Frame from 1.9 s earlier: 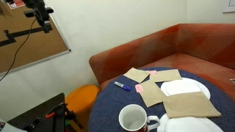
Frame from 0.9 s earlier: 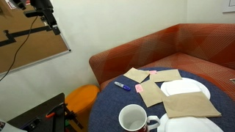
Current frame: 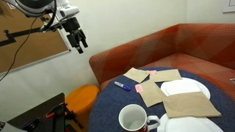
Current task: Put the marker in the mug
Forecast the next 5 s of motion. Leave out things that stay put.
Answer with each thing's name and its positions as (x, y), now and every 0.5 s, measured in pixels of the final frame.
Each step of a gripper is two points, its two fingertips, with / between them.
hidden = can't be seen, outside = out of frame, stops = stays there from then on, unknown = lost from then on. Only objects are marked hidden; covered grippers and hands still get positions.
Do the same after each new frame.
gripper: (82, 52)/(86, 47) (90, 61)/(97, 55) (96, 67)/(105, 60) (98, 72)/(109, 65) (100, 78)/(112, 70) (101, 84)/(114, 76) (109, 87)/(121, 78) (114, 85)/(125, 77) (116, 85)/(125, 78) (120, 86)/(124, 83) (121, 85)/(124, 84)

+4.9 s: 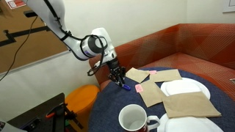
marker with blue cap: (123, 86) (122, 80) (120, 73) (121, 68) (123, 66) (122, 63) (122, 65) (123, 70) (119, 80) (119, 91) (126, 95)
gripper: (121, 85)/(124, 84) (121, 81)/(123, 79) (118, 74)/(120, 72) (118, 69)/(121, 67) (121, 68)/(124, 66) (117, 64)/(122, 63) (116, 69)/(122, 67) (117, 74)/(124, 72) (112, 85)/(120, 82) (114, 95)/(121, 93) (126, 96)/(133, 93)

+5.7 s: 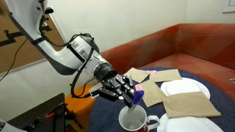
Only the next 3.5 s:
marker with blue cap: (136, 102) (138, 105) (138, 113) (138, 120) stops
gripper: (131, 106)/(136, 102) (133, 108)/(138, 105) (130, 115)/(139, 109) (122, 116)/(141, 103) (123, 98)/(141, 84) (116, 72)/(136, 61) (106, 44)/(129, 37) (101, 34)/(124, 28)

